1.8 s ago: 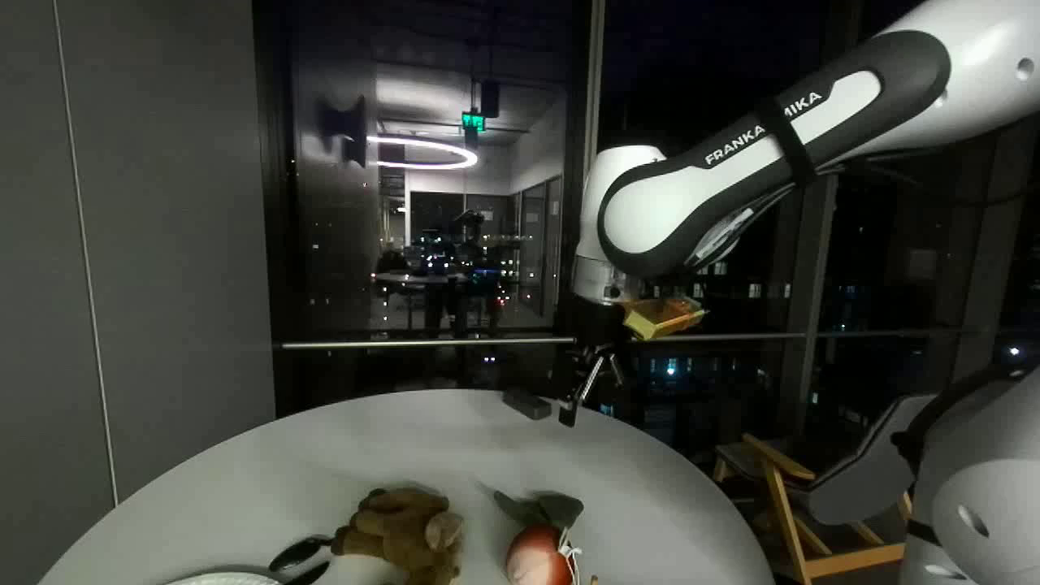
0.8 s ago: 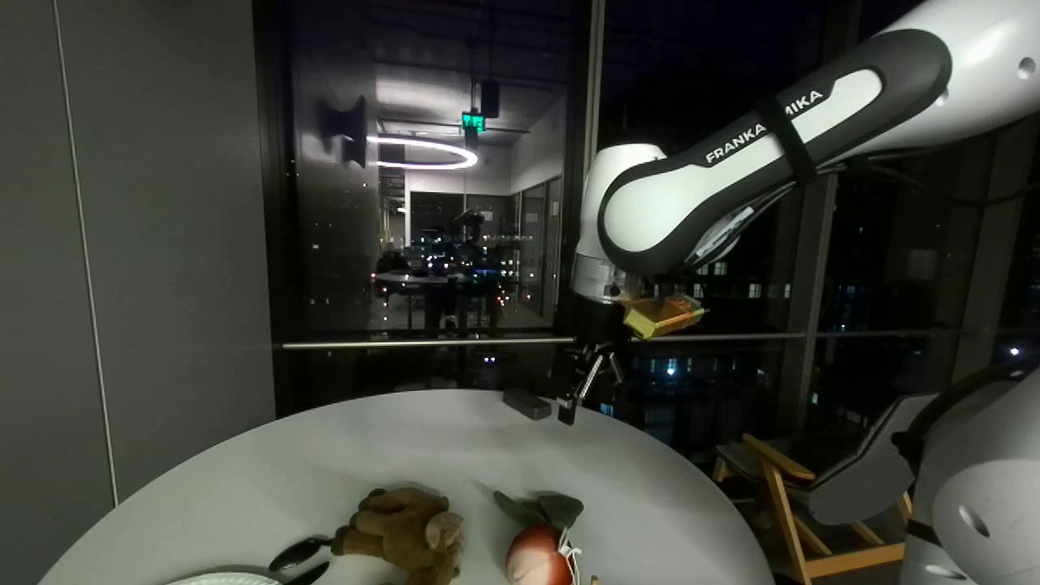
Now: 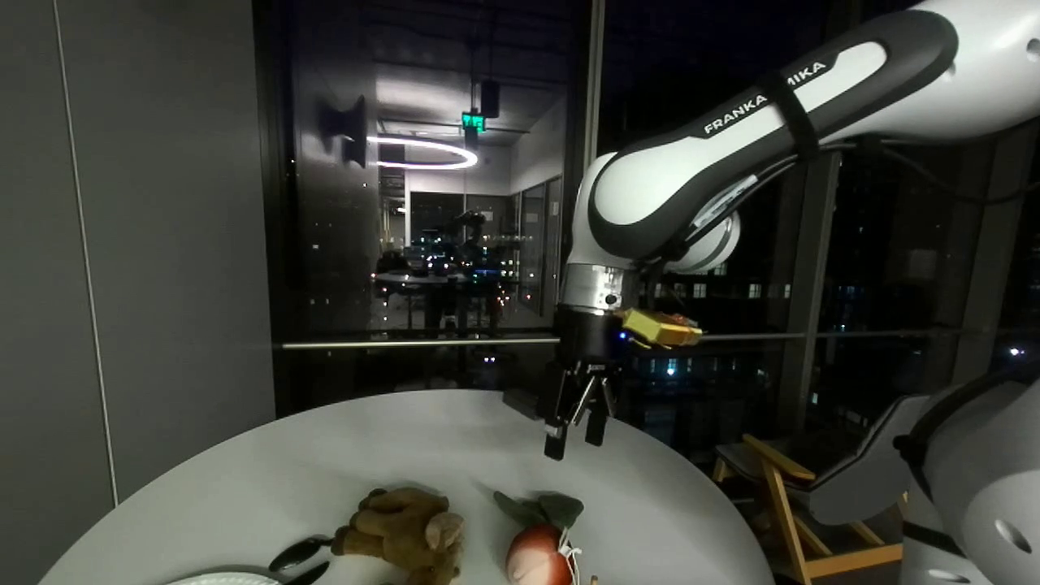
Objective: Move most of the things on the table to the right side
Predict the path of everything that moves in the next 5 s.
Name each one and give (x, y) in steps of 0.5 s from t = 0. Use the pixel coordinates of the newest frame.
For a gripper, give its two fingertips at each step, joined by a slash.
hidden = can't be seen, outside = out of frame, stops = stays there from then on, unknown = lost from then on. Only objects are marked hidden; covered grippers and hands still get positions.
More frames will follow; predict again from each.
red plush radish with green leaves: (540, 543) (540, 543) (535, 541) (530, 540) (546, 505) (563, 468) (579, 436) stops
gripper: (593, 442)/(557, 456) (593, 511)/(562, 537) (552, 553)/outside (527, 568)/(514, 583) (552, 498)/(549, 500) (576, 440)/(573, 442) (584, 436)/(563, 444) (583, 430)/(542, 449) (584, 409)/(544, 435) (545, 453)/(506, 494) (466, 464)/(424, 509)

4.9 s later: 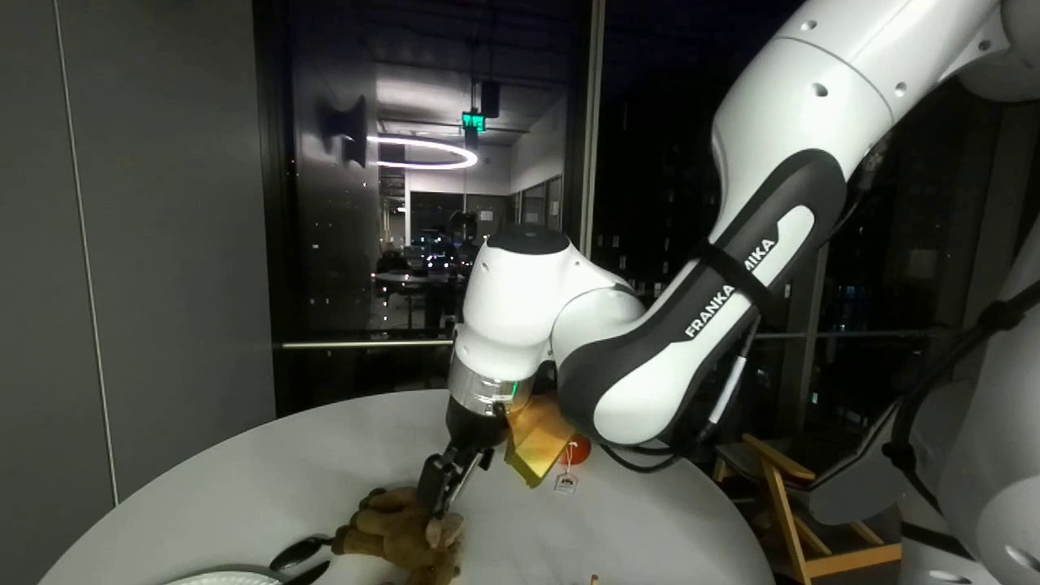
brown plush animal: (405, 535) (405, 535) (405, 535) (406, 534) (407, 524) (422, 494) (483, 436) (541, 402) (575, 408) (603, 425) (605, 426)
gripper: (478, 466)/(437, 511) (416, 493)/(371, 539) (447, 506)/(410, 551) (460, 525)/(427, 563) (450, 538)/(437, 550) (453, 495)/(448, 498) (517, 442)/(512, 443) (563, 398)/(558, 398) (597, 393)/(576, 394) (580, 386)/(534, 391) (507, 429)/(457, 443)

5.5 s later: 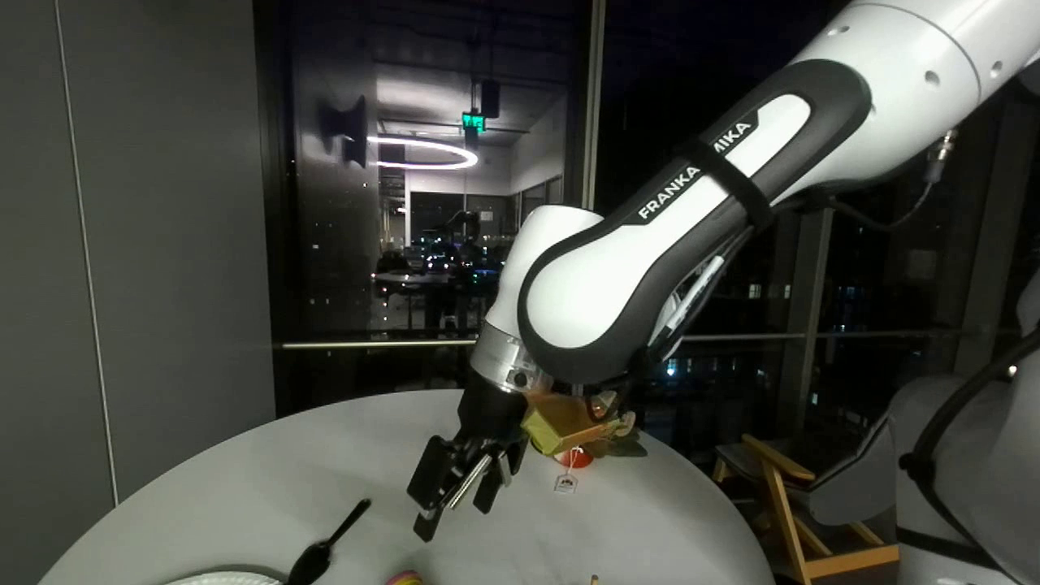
yellow tub with pink lid: (405, 582) (405, 582) (405, 582) (405, 582) (409, 582) (412, 580) hidden hidden hidden hidden (394, 502)
gripper: (479, 506)/(425, 532) (478, 517)/(427, 545) (454, 548)/outside (410, 555)/outside (421, 574)/outside (410, 581)/outside (421, 570)/outside (429, 578)/outside outside (412, 557)/outside (394, 483)/(365, 502)

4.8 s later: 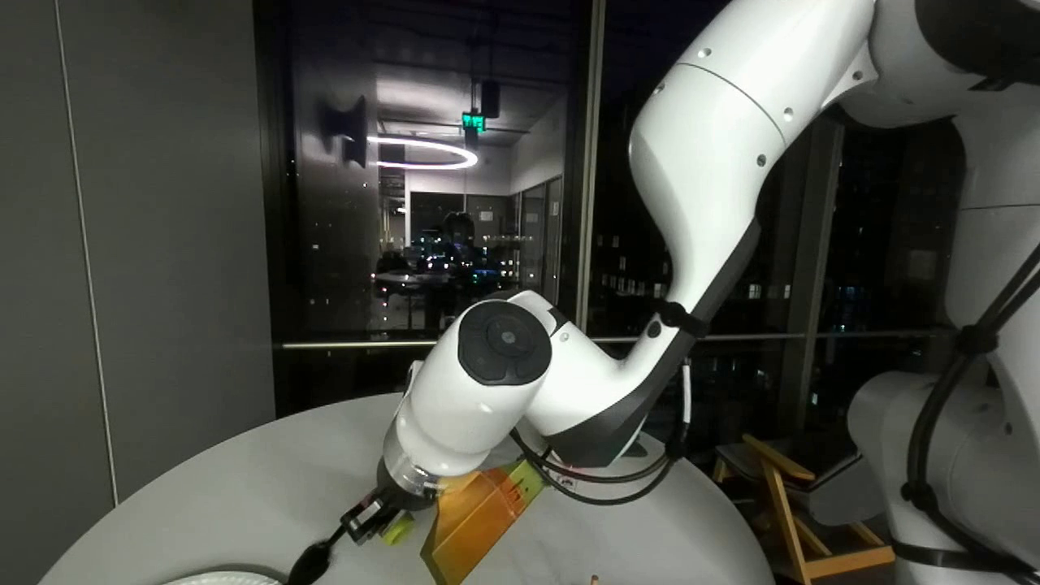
yellow tub with pink lid: (392, 523) (397, 470) (424, 442) hidden hidden hidden (492, 427) hidden hidden hidden hidden
gripper: (394, 507)/(366, 531) (405, 461)/(375, 473) (441, 438)/(412, 443) (512, 394)/(488, 393) (499, 375)/(462, 370) (464, 384)/(416, 377) (450, 407)/(399, 400) (418, 509)/(352, 507) (437, 576)/(364, 582) outside outside

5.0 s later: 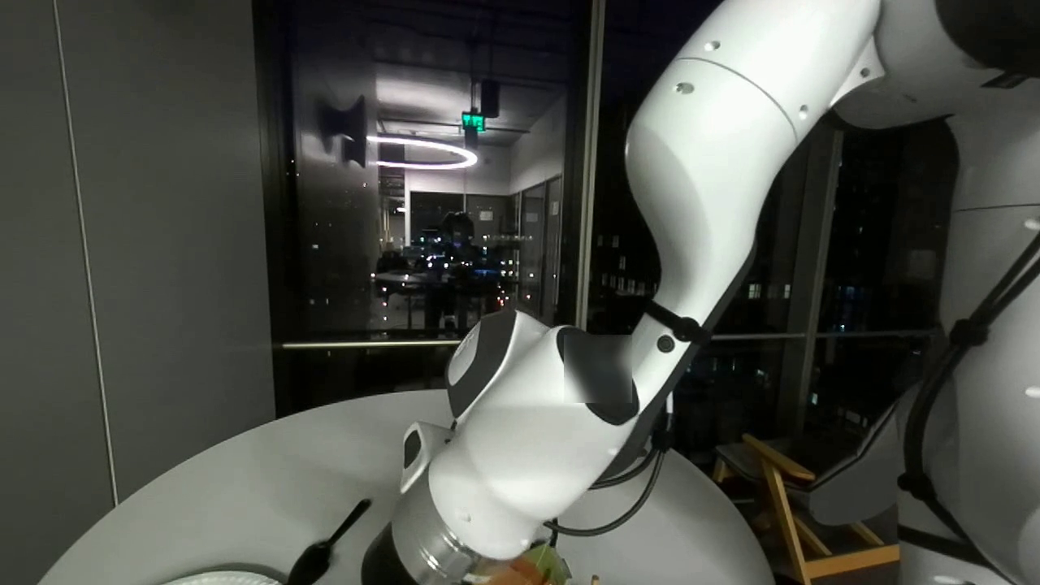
blue sponge: hidden hidden hidden hidden hidden (278, 539) (288, 494) (231, 559) (281, 442) (276, 496) (272, 550)
gripper: outside outside outside outside (329, 574)/outside (331, 526)/(279, 579) (320, 482)/(262, 526) (277, 571)/outside (302, 431)/(257, 459) (292, 433)/(226, 472) (292, 433)/(226, 472)

